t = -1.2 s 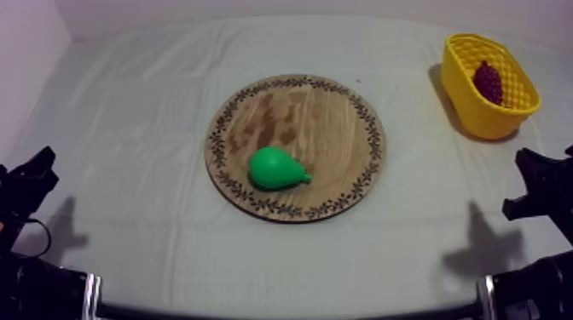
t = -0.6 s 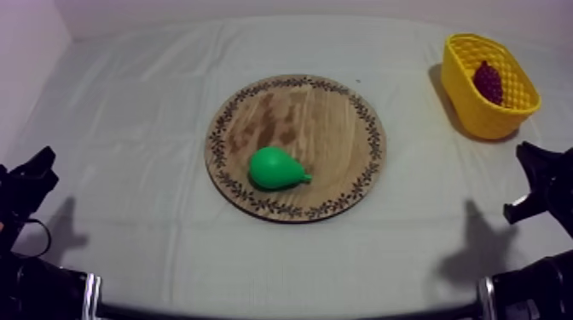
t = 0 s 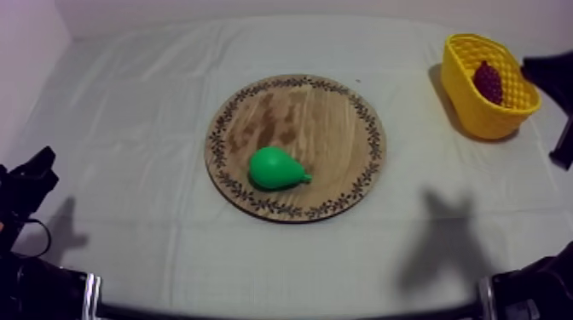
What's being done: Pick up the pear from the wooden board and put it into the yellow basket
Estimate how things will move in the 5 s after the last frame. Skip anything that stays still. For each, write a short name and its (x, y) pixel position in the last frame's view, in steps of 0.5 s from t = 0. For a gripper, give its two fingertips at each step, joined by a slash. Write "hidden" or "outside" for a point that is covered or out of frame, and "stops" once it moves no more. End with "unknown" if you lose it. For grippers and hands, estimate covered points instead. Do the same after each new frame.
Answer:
green toy pear: (278, 169) (278, 169) (278, 169) (278, 169) (278, 169) (278, 169) (278, 169) (278, 169) (283, 152) (293, 124) (344, 65)
right gripper: (557, 162)/(525, 66) (543, 77)/(465, 2) (433, 85)/(350, 20) (328, 115)/(296, 70) (275, 132)/(271, 98) (269, 146)/(274, 123) (272, 164)/(276, 135) (275, 183)/(277, 148) (283, 174)/(284, 138) (294, 147)/(294, 112) (341, 82)/(350, 58)

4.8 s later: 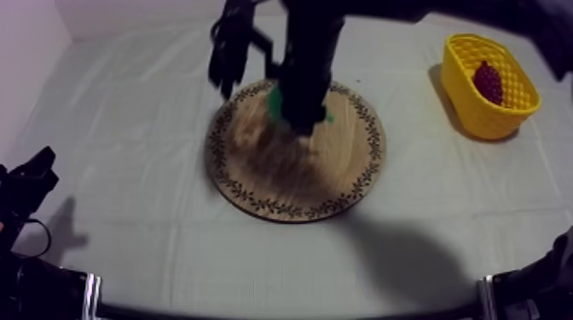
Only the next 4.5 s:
green toy pear: (298, 107) (413, 2) (500, 16) (495, 47) (491, 77) (487, 102) stops
right gripper: (301, 130)/(300, 97) (401, 9)/(424, 0) (485, 20)/(518, 9) (491, 31)/(511, 19) (497, 43)/(503, 29) (508, 61)/(500, 46) (524, 139)/(521, 114) (512, 206)/(526, 145) (506, 211)/(517, 153) (506, 211)/(518, 152)

